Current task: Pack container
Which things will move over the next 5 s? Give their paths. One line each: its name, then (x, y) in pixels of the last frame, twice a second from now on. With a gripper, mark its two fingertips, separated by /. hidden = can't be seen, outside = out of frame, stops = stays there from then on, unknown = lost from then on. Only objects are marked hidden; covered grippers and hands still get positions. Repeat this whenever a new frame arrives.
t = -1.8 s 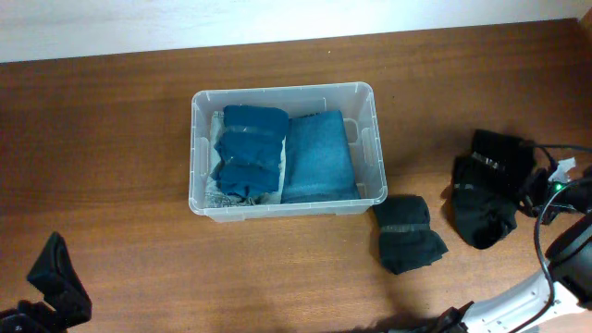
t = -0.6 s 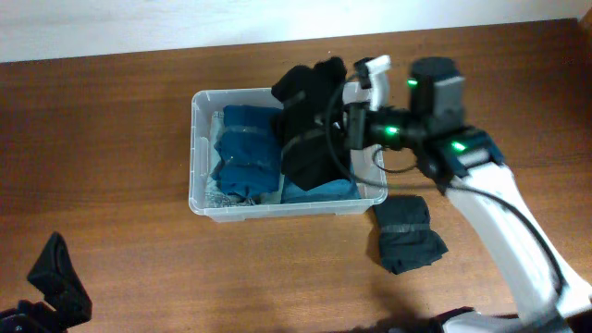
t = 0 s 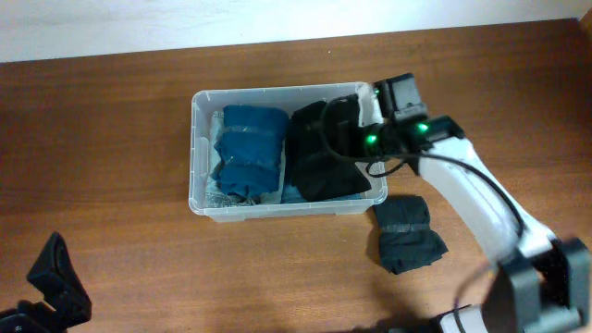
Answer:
small dark taped clothing bundle: (408, 234) (408, 234) (408, 234) (408, 234) (408, 234) (408, 234) (408, 234) (400, 230) (399, 224) (401, 177) (372, 122)
robot's right gripper: (324, 144)/(340, 146) (346, 118)/(346, 118) (321, 161)/(321, 161) (306, 123)/(351, 118) (472, 133)/(513, 161) (446, 199)/(477, 226) (420, 224)/(447, 247) (411, 227)/(427, 243) (397, 232)/(406, 237) (428, 169)/(429, 169) (333, 132)/(334, 132)

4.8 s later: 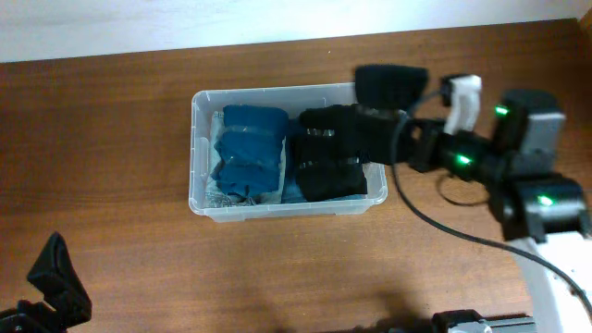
small dark taped clothing bundle: (387, 114) (350, 135) (314, 156) (306, 161) stops
robot's right gripper: (385, 125)/(385, 125) (301, 164)/(303, 164) (320, 152)/(344, 153) (307, 150)/(307, 150) (294, 156)/(319, 154) (339, 126)/(395, 111) (443, 124)/(519, 119) (486, 165)/(550, 179) (441, 212)/(492, 219) (426, 215)/(473, 220) (423, 215)/(469, 220)

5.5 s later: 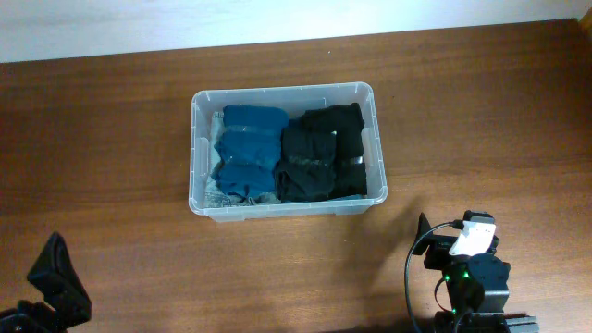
robot's left gripper: outside/(58, 237) outside/(58, 237) outside/(62, 236) (27, 194)/(104, 169) (80, 202)/(143, 184) (109, 232)/(163, 217) (126, 236)/(176, 223) (138, 239)/(185, 226) stops

